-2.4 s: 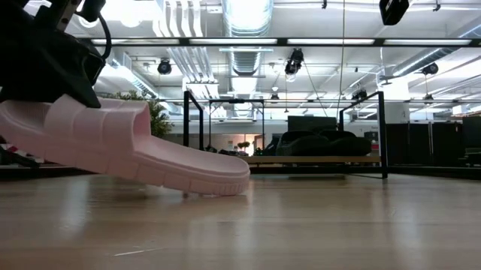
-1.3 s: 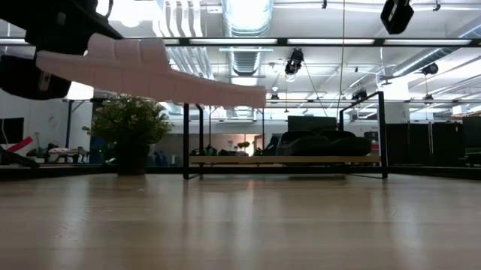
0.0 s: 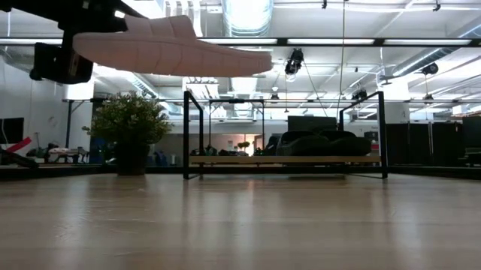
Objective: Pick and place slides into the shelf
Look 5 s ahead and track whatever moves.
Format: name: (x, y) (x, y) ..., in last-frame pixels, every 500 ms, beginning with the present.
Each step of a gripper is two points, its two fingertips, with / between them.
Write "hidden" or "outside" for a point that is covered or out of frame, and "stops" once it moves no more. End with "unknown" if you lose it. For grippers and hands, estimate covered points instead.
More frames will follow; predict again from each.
pink slide sandal: (171, 51) (174, 51) (173, 54) (178, 45) (201, 37) (227, 18) (248, 8) (252, 6) (256, 8) stops
robot's left gripper: (147, 23)/(147, 23) (154, 24)/(154, 24) (158, 30)/(158, 30) (162, 23)/(162, 23) (184, 14)/(184, 14) outside outside outside outside stops

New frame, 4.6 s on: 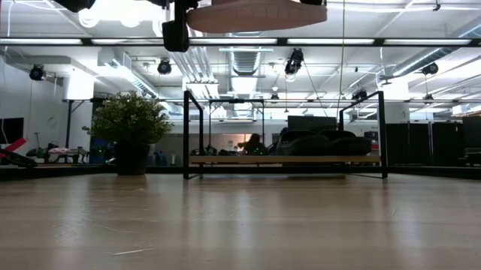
pink slide sandal: (256, 11) (258, 11) (259, 11) (266, 7) (278, 6) (284, 4) (281, 5) (278, 9) (260, 22) (255, 17) (266, 30)
robot's right gripper: outside outside outside outside outside outside outside outside (268, 5)/(268, 5) outside (280, 13)/(280, 13)

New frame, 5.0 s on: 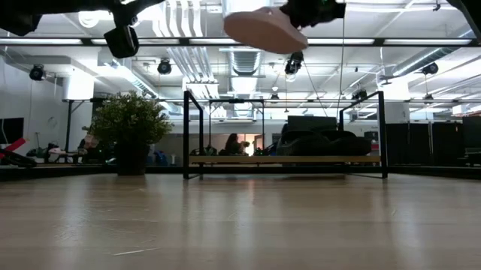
pink slide sandal: (266, 30) (270, 39) (275, 48) (272, 40) (268, 28) (268, 13) (274, 1) (276, 3) (274, 3) (275, 3) (278, 3)
robot's left gripper: outside (178, 11)/outside (178, 12)/outside (178, 22)/(179, 6) (184, 16)/outside (185, 7)/outside outside outside outside outside outside
robot's right gripper: (280, 13)/(280, 13) (285, 37)/(285, 37) (286, 36)/(286, 36) (287, 12)/(287, 12) (277, 8)/(277, 8) outside outside outside outside outside outside

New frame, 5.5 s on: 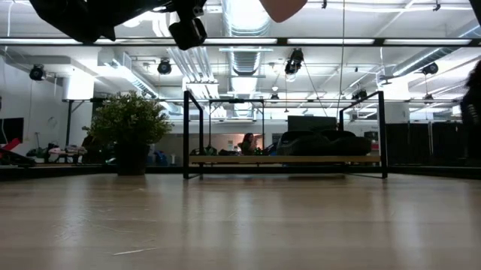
pink slide sandal: (281, 3) (276, 3) (274, 2) (273, 2) (272, 2) (270, 2) (269, 2) (267, 2) (265, 2) (261, 2) (256, 3)

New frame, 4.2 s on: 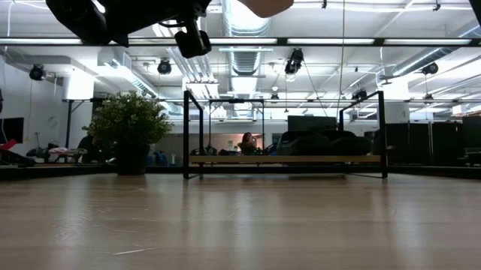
pink slide sandal: (265, 2) (259, 3) (254, 4) (266, 5) (284, 23) (281, 54) (277, 76) (278, 87) (280, 98) (277, 110) (271, 119)
robot's left gripper: outside outside outside (256, 19)/(256, 14) (280, 34)/(281, 31) (276, 55)/(277, 51) (269, 74)/(270, 71) (284, 80)/(285, 76) (277, 101)/(279, 97) (271, 110)/(272, 107) (264, 119)/(266, 116)

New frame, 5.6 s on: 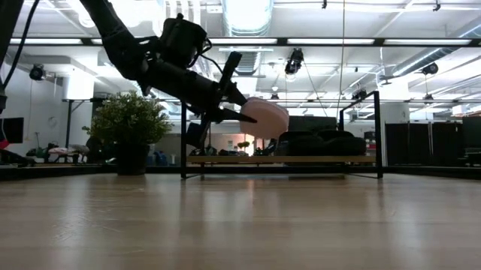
pink slide sandal: (264, 119) (264, 130) (260, 132) (260, 135) (263, 135) (265, 132) (265, 128) (265, 123) (263, 124) (258, 129) (256, 132)
robot's left gripper: (255, 118)/(256, 115) (254, 130)/(255, 127) (251, 132)/(252, 129) (250, 136)/(255, 125) (252, 132)/(258, 119) (253, 129)/(258, 116) (253, 126)/(258, 114) (255, 118)/(256, 115) (251, 119)/(252, 116) (246, 123)/(247, 121) (240, 135)/(242, 133)

